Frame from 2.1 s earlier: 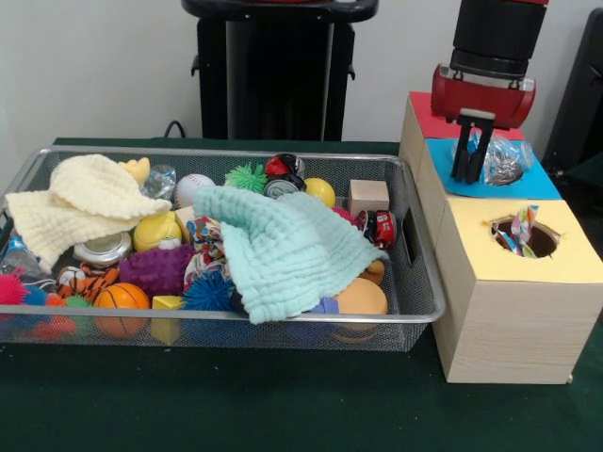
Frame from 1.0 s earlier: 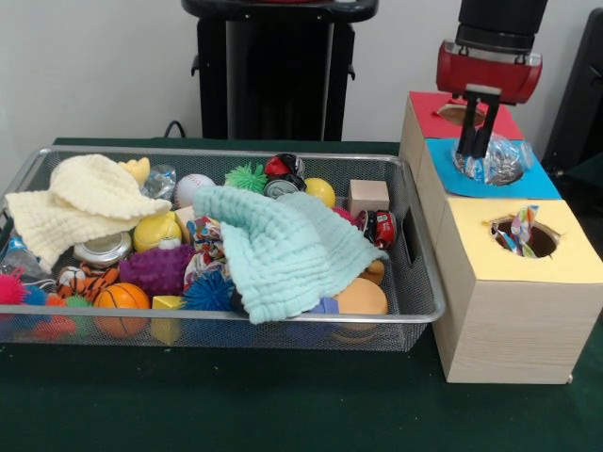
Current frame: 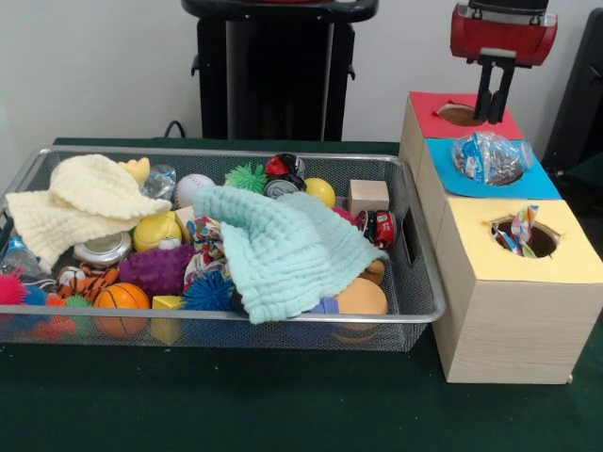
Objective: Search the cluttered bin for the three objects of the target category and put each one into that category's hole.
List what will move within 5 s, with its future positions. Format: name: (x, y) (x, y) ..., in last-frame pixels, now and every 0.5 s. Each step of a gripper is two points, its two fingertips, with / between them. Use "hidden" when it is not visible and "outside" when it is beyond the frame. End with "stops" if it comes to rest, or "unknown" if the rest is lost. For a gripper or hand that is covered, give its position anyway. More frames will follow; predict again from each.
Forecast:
gripper: (477, 124)/(477, 124) (472, 134)/(472, 134) (473, 138)/(473, 138) (475, 147)/(475, 147) (474, 147)/(474, 147) (478, 150)/(463, 148) (469, 156)/(436, 151) (418, 159)/(384, 154) (374, 148)/(342, 143) (368, 150)/(337, 146) (344, 166)/(314, 163)

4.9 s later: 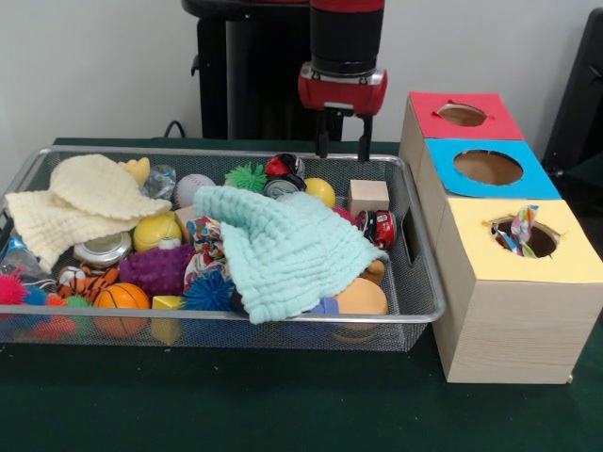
gripper: (347, 164)/(316, 161) (338, 171)/(309, 169) (344, 160)/(314, 159) (337, 145)/(306, 144) (293, 139)/(262, 137) (251, 141)/(222, 139) (245, 145)/(217, 144) (249, 145)/(222, 146) (227, 140)/(200, 140) (202, 130)/(173, 128) (220, 140)/(191, 140)

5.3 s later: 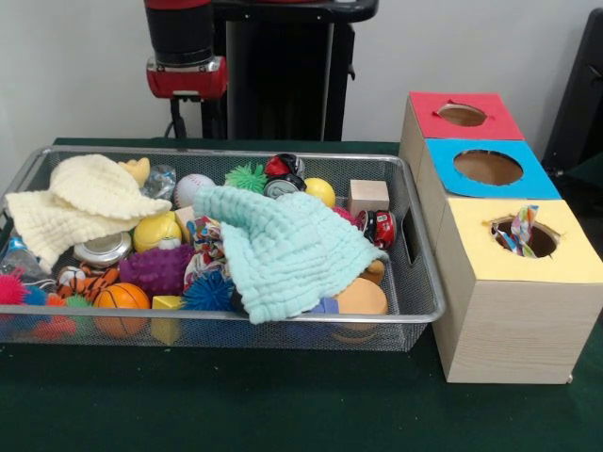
gripper: (207, 142)/(180, 142) (182, 150)/(156, 150) (184, 156)/(158, 156) (175, 174)/(149, 174) (147, 187)/(122, 187) (144, 178)/(118, 178) (152, 147)/(124, 146) (147, 136)/(118, 134) (149, 135)/(118, 134) (166, 167)/(135, 167) (181, 201)/(151, 203)

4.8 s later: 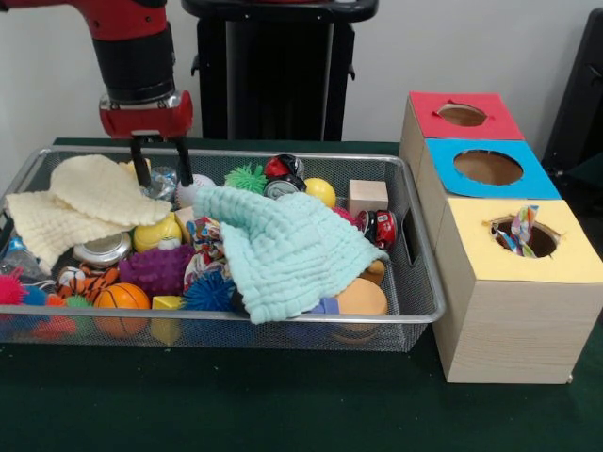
yellow rubber duck: (134, 174) (135, 175) (134, 172) (132, 170) (128, 165) (122, 160) (124, 162) (124, 163) (124, 163) (127, 168) (129, 169)
gripper: (177, 186)/(146, 187) (183, 209)/(154, 211) (173, 208)/(144, 209) (168, 206)/(139, 208) (170, 191)/(141, 192) (174, 172)/(146, 173) (187, 188)/(159, 190) (185, 192)/(156, 193) (183, 192)/(155, 194) (175, 200)/(171, 201) (172, 204)/(172, 204)

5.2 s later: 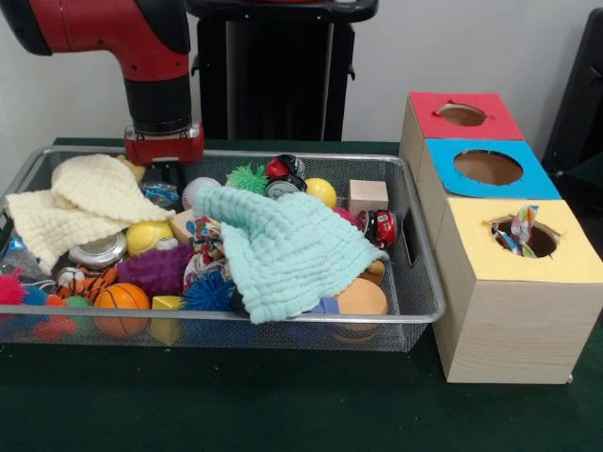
gripper: (173, 207)/(173, 207) (173, 206)/(173, 206) (180, 193)/(180, 193) (186, 151)/(186, 151) (202, 148)/(172, 149) (197, 146)/(167, 146) (172, 138)/(141, 138) (189, 161)/(158, 161) (206, 195)/(176, 197) (200, 201)/(170, 202) (174, 197)/(143, 198)

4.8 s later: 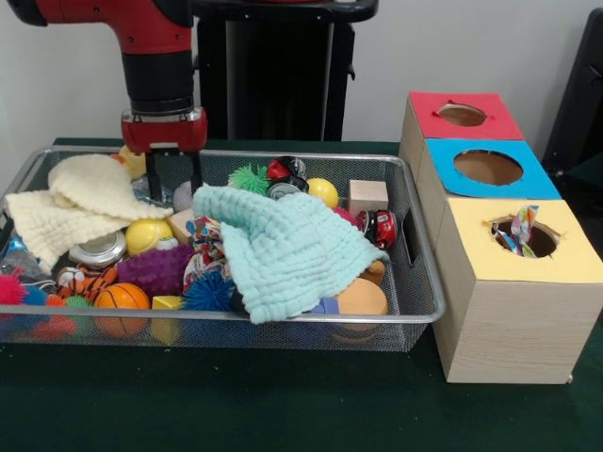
crushed plastic bottle: (152, 194) (156, 194) (170, 192) (177, 195) (176, 197) (175, 196) (172, 185) (159, 162) (173, 180) (181, 190) (181, 191)
yellow rubber duck: (131, 163) (135, 166) (134, 170) (140, 181) (142, 186) (141, 186) (142, 186) (145, 191) stops
white baseball: (193, 200) (204, 194) (216, 195) (228, 195) (222, 195) stops
green spiky toy: (249, 182) (250, 182) (258, 180) stops
crushed red and black can: (287, 171) (289, 171) (295, 171) stops
gripper: (187, 200)/(157, 201) (152, 189)/(122, 189) (170, 199)/(140, 199) (197, 221)/(168, 222) (182, 229)/(177, 229) (180, 228)/(177, 229) (170, 211)/(170, 211) (154, 160)/(154, 160) (153, 148)/(153, 148) (172, 151)/(142, 149) (182, 154)/(151, 153)

